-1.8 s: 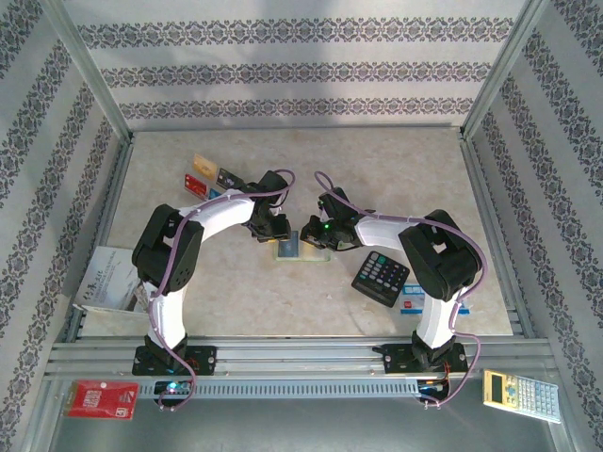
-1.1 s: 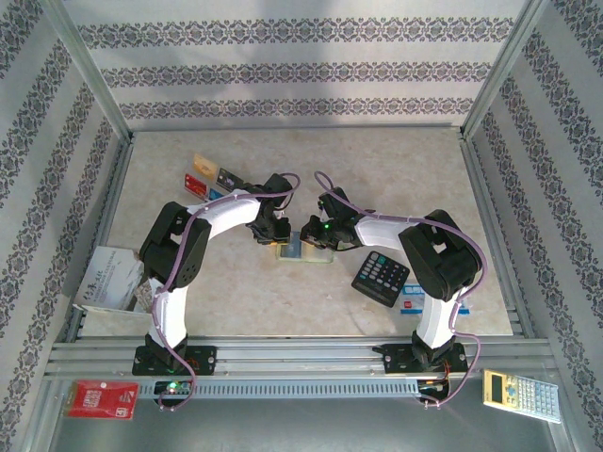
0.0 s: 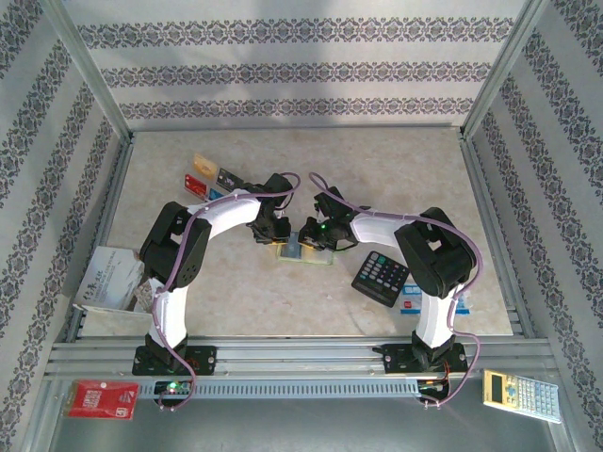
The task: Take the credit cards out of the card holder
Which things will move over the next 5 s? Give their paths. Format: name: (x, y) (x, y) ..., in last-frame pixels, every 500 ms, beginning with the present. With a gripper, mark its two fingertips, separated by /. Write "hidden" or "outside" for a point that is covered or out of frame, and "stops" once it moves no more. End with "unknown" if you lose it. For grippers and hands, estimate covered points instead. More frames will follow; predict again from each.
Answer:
blue credit card: (291, 245) (291, 245) (292, 245) (294, 246) (299, 245) (300, 245) (299, 245) (298, 244) (297, 244) (303, 245) (306, 245)
robot's right gripper: (299, 242)/(302, 243) (298, 243)/(302, 244) (299, 244)/(301, 244) (303, 243)/(304, 243) (311, 242)/(311, 242) (312, 242)/(312, 242) (307, 240)/(312, 242) (304, 243)/(309, 245) (306, 244)/(307, 244) (314, 245)/(314, 245) (315, 245)/(316, 245)

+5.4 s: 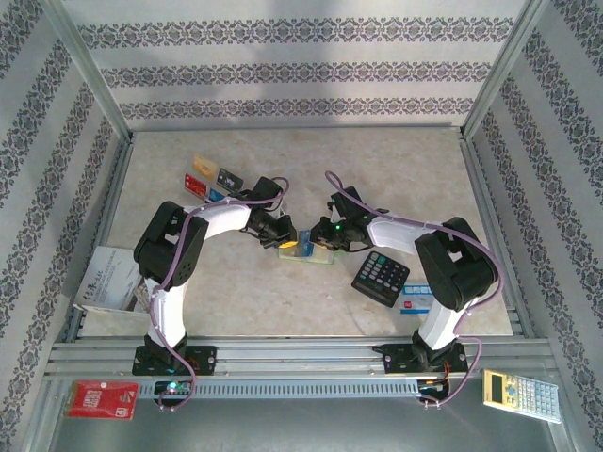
blue credit card: (305, 244) (304, 244) (316, 236) (315, 225) (297, 213) (282, 209) (256, 207) (230, 204) (220, 197) stops
robot's left gripper: (294, 242)/(296, 241) (294, 242)/(296, 242) (294, 242)/(297, 241) (275, 230)/(288, 223) (279, 225)/(291, 214) (290, 211)/(293, 208) (283, 207)/(283, 207) (229, 202)/(229, 202) (207, 198)/(207, 198) (212, 195)/(212, 195) (215, 198)/(215, 198)
robot's right gripper: (310, 240)/(315, 242) (309, 240)/(312, 242) (317, 240)/(317, 240) (323, 221)/(323, 221) (305, 212)/(305, 212) (301, 210)/(301, 210) (303, 208)/(308, 213) (318, 215)/(336, 221) (324, 209)/(350, 215) (323, 200)/(351, 206) (317, 202)/(345, 208)

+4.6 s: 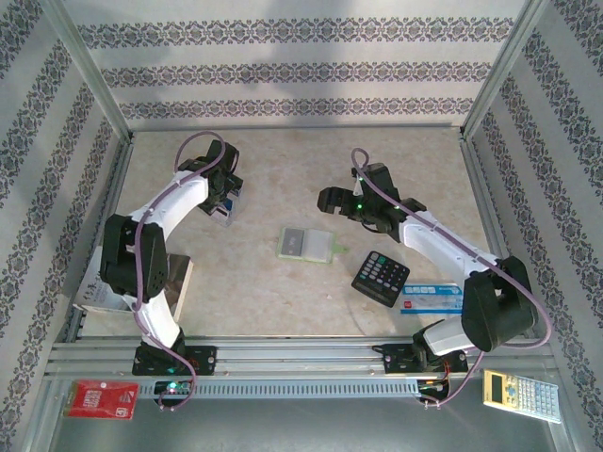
robot's left gripper: (212, 196)/(212, 196) (215, 197)/(215, 197) (216, 197)/(216, 197) (218, 197)/(218, 197) (215, 192)/(215, 192) (218, 193)/(218, 193) (219, 196)/(223, 190) (207, 196)/(220, 182) (202, 233)/(225, 217) (209, 227)/(236, 216) (221, 229)/(244, 218)
robot's right gripper: (322, 201)/(350, 207) (316, 203)/(344, 209) (315, 205)/(343, 211) (315, 205)/(343, 211) (314, 206)/(342, 212) (314, 207)/(342, 213) (315, 206)/(343, 212) (302, 221)/(329, 223) (283, 241)/(308, 240) (287, 245)/(311, 244) (295, 245)/(312, 245)

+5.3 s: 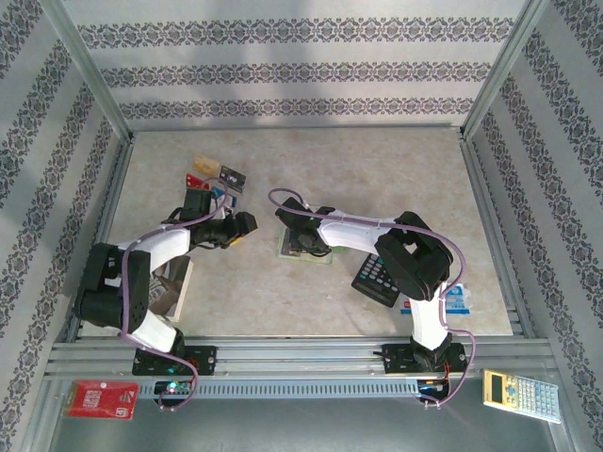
robot's left gripper: (243, 233)/(257, 225) (277, 231)/(283, 228) (285, 239)/(287, 238) (283, 241)/(284, 240) (285, 242)/(286, 241) (307, 237)/(309, 236) (312, 243)/(314, 242) (286, 224)/(295, 220) (276, 236)/(281, 234) (278, 241)/(281, 240) (278, 241)/(278, 241)
robot's right gripper: (299, 244)/(311, 245) (302, 243)/(309, 244) (301, 242)/(309, 243) (314, 240)/(323, 241) (331, 230)/(340, 232) (333, 231)/(342, 234) (336, 233)/(344, 236) (313, 229)/(320, 233) (298, 236)/(300, 237) (299, 242)/(301, 243) (299, 243)/(302, 245)

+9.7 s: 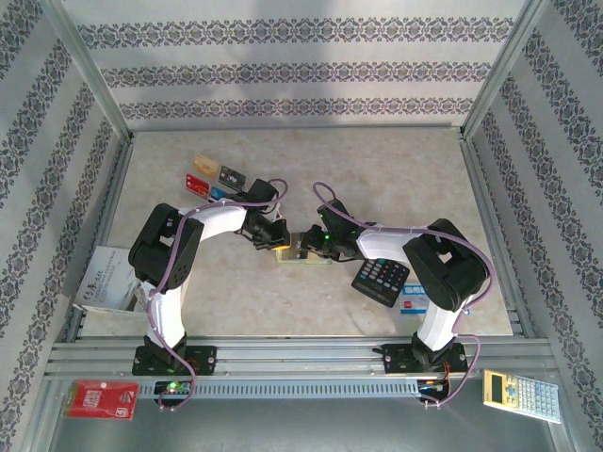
black credit card: (300, 246) (301, 246) (297, 229) (293, 213) (288, 202) (284, 200) (270, 200) (243, 194) (223, 176) (229, 167) (233, 169)
robot's left gripper: (287, 245)/(289, 245) (287, 245)/(289, 245) (284, 241)/(293, 239) (275, 221)/(290, 210) (281, 204)/(286, 198) (280, 199)/(282, 197) (269, 200)/(269, 200) (235, 197)/(235, 197) (221, 179)/(221, 179) (227, 166)/(227, 166) (228, 169)/(228, 169)
robot's right gripper: (303, 245)/(308, 247) (308, 245)/(308, 245) (328, 229)/(328, 230) (307, 211)/(307, 211) (294, 200)/(294, 200) (292, 200)/(293, 200) (297, 199)/(300, 203) (315, 210)/(330, 217) (321, 210)/(347, 215) (322, 206)/(348, 211) (325, 202)/(351, 208)

